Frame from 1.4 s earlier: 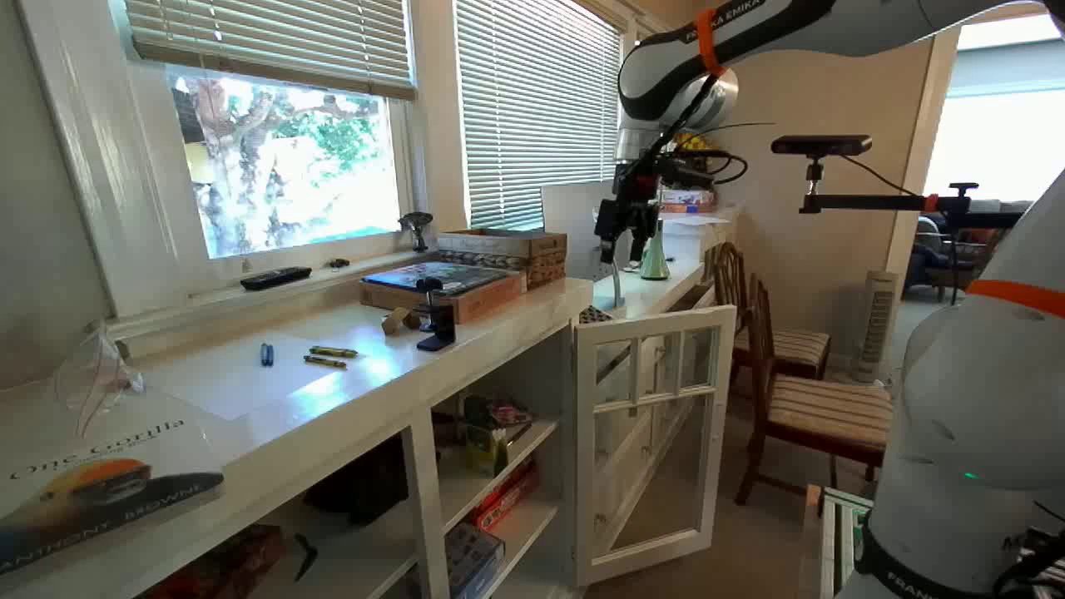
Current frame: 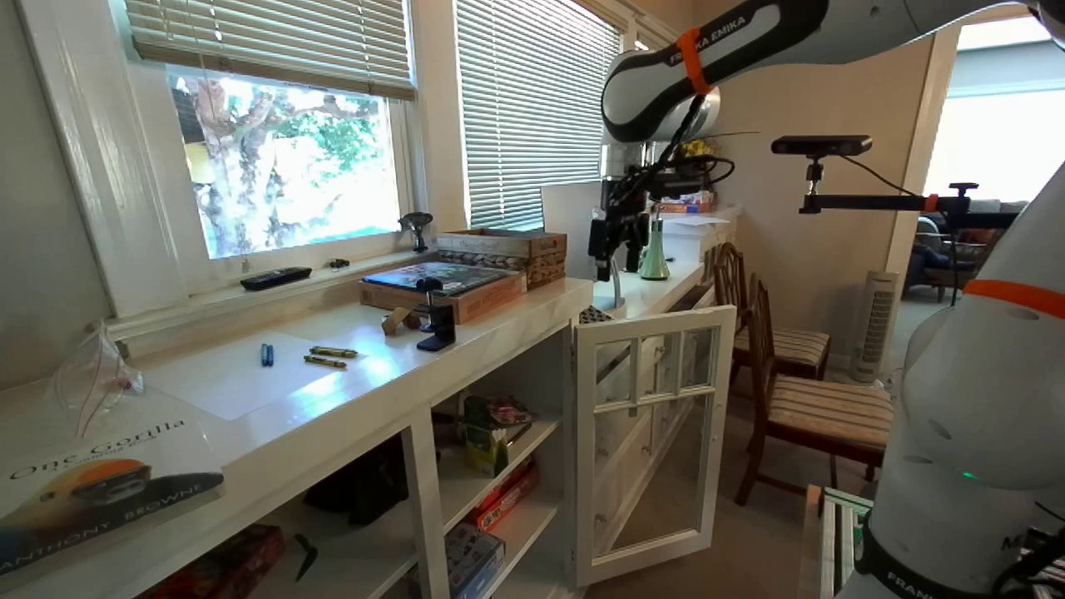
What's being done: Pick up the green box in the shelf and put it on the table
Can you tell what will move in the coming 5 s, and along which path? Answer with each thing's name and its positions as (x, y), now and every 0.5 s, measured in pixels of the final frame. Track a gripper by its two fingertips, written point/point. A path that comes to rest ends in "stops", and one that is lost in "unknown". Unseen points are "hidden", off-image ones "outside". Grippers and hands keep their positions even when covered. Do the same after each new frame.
gripper: (631, 271)/(605, 281) (608, 295)/(586, 316) (599, 317)/(577, 338) (599, 318)/(577, 339) (592, 318)/(571, 339) (580, 332)/(560, 355) (583, 350)/(562, 373) (574, 363)/(554, 387) (559, 380)/(539, 405) stops

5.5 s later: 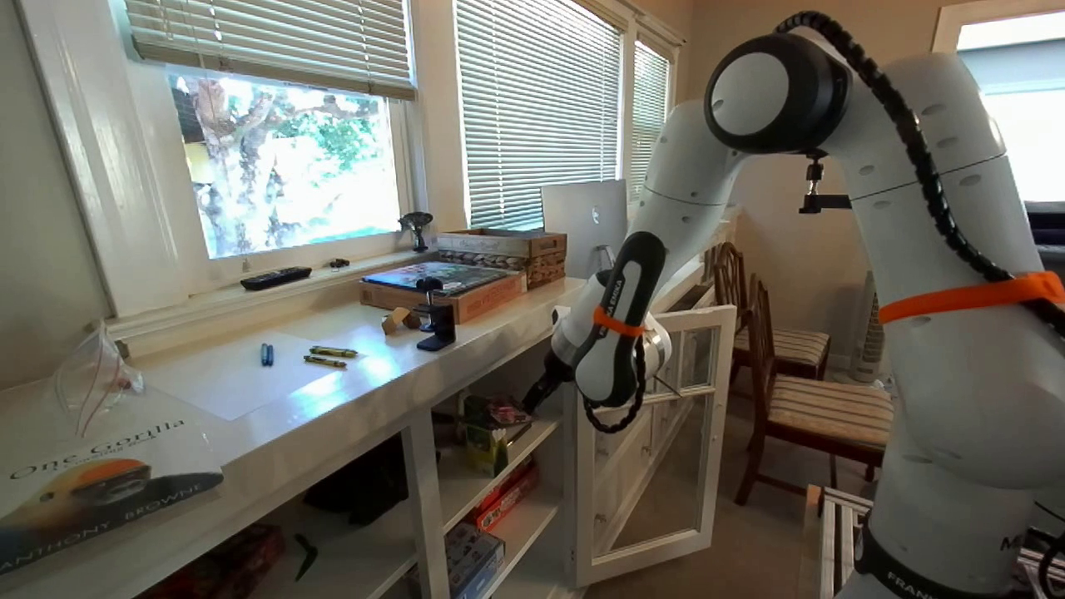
gripper: (550, 389)/(527, 413) (534, 389)/(511, 411) (522, 396)/(498, 418) (515, 396)/(492, 419) (510, 399)/(486, 421) (499, 403)/(477, 423) (484, 414)/(477, 421) (480, 417)/(480, 418) stops

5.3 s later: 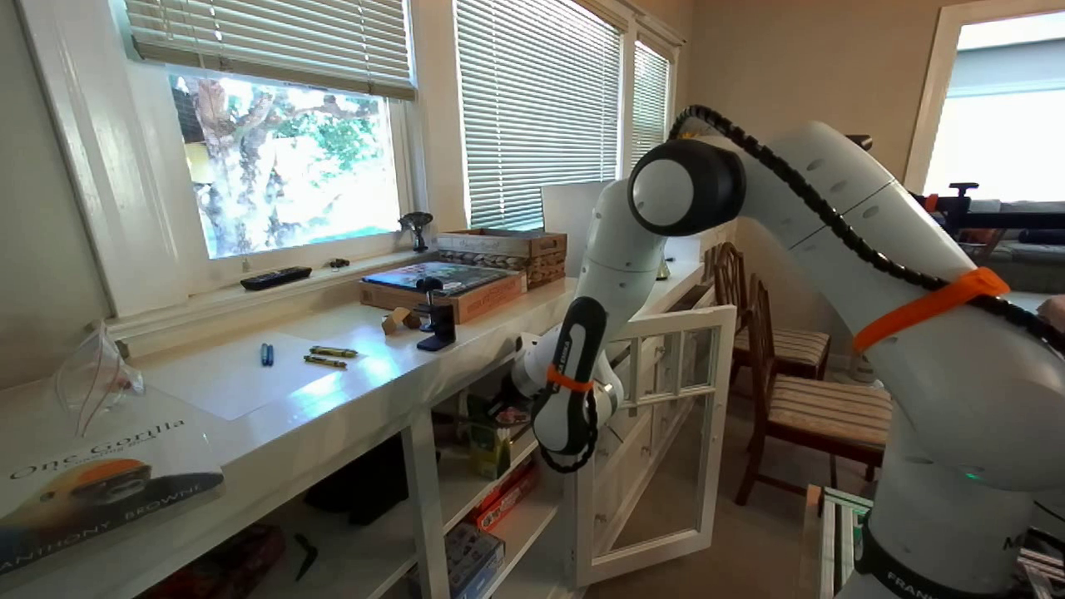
green and yellow crayon box: (489, 443) (493, 443) (496, 444) (498, 445) (501, 445) (507, 448) (521, 453) (529, 443) (530, 428) (533, 410) (537, 392)
gripper: (486, 415)/(486, 415) (492, 412)/(491, 413) (496, 411)/(496, 412) (499, 411)/(498, 411) (501, 410)/(501, 410) (504, 413)/(504, 413) (518, 415)/(518, 415) (528, 406)/(527, 406) (529, 387)/(528, 387) (536, 370)/(535, 371) (539, 353)/(538, 354)

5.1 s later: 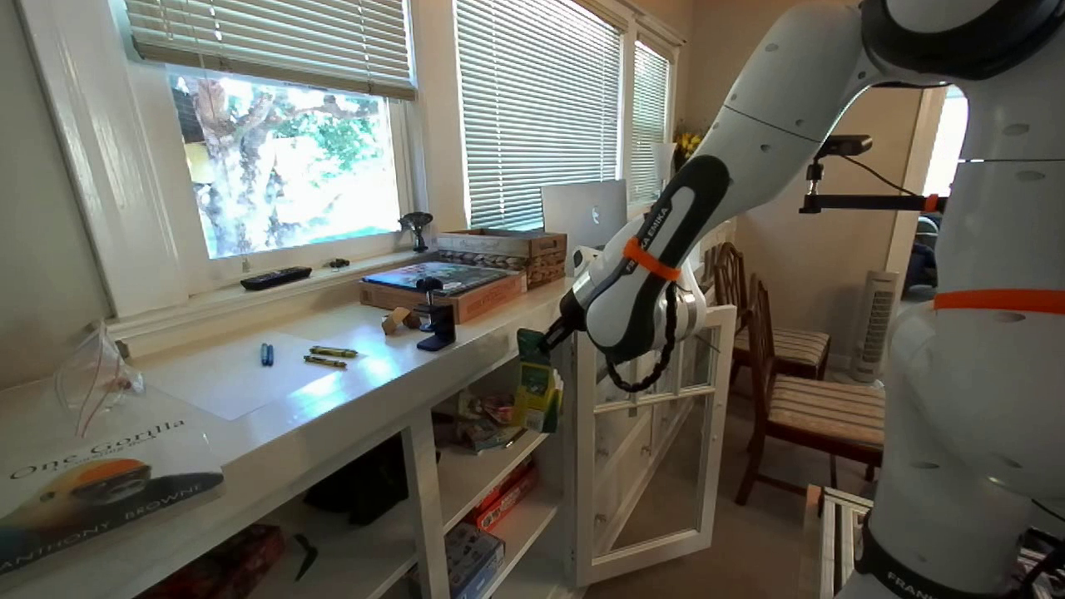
green and yellow crayon box: (538, 388) (543, 381) (549, 373) (555, 364) (557, 344) (559, 324) (562, 297) (565, 271) (565, 255) (558, 252) (544, 247)
gripper: (540, 350)/(540, 350) (543, 342)/(543, 343) (554, 337)/(554, 337) (562, 329)/(562, 329) (566, 313)/(565, 313) (568, 287)/(568, 288) (571, 257)/(571, 257) (574, 228)/(574, 228) (572, 213)/(572, 213) (563, 215)/(563, 215) (547, 207)/(547, 208)

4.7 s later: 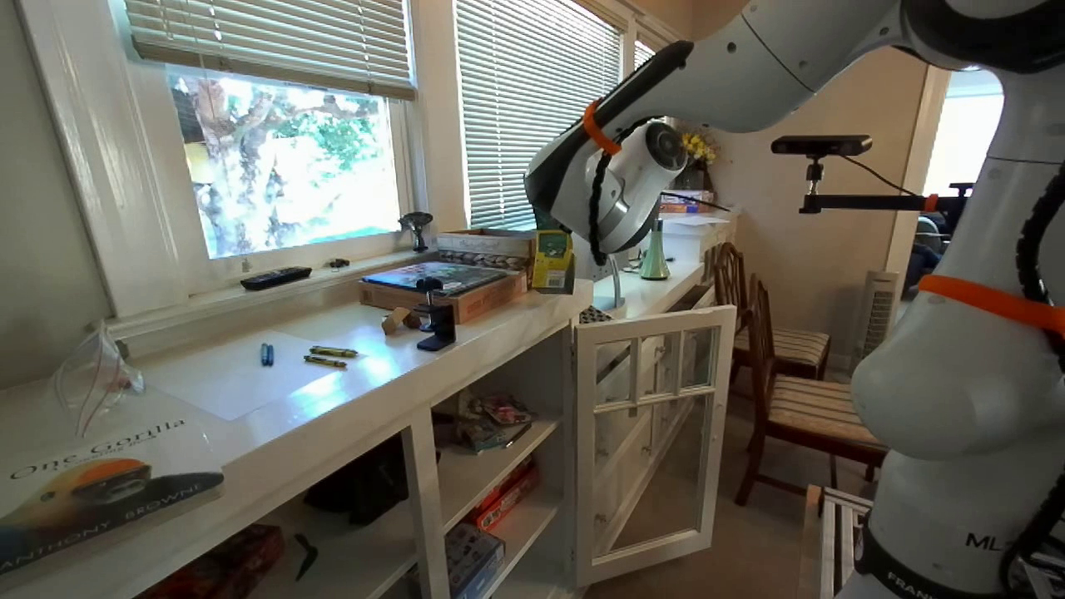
green and yellow crayon box: (553, 251) (536, 244) (520, 238) (508, 237) (483, 229) (480, 230) (473, 240) stops
gripper: (557, 215)/(557, 215) (537, 202)/(537, 202) (518, 198)/(518, 198) (502, 196)/(502, 197) (487, 185)/(487, 185) (481, 182)/(481, 182) (479, 191)/(479, 191) (472, 196)/(472, 197) (470, 200)/(470, 201) (467, 203)/(466, 204) (470, 194)/(461, 216)

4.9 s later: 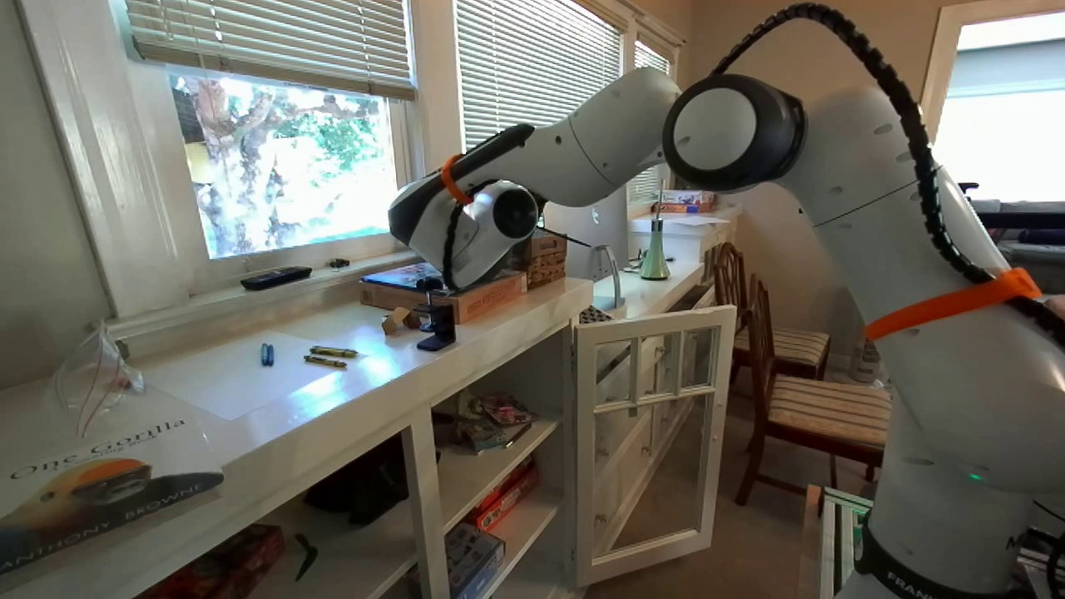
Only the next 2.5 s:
gripper: (468, 198)/(462, 214) (476, 180)/(459, 216) (481, 174)/(455, 206) (488, 193)/(456, 217) (512, 232)/(477, 250) (541, 252)/(506, 265)

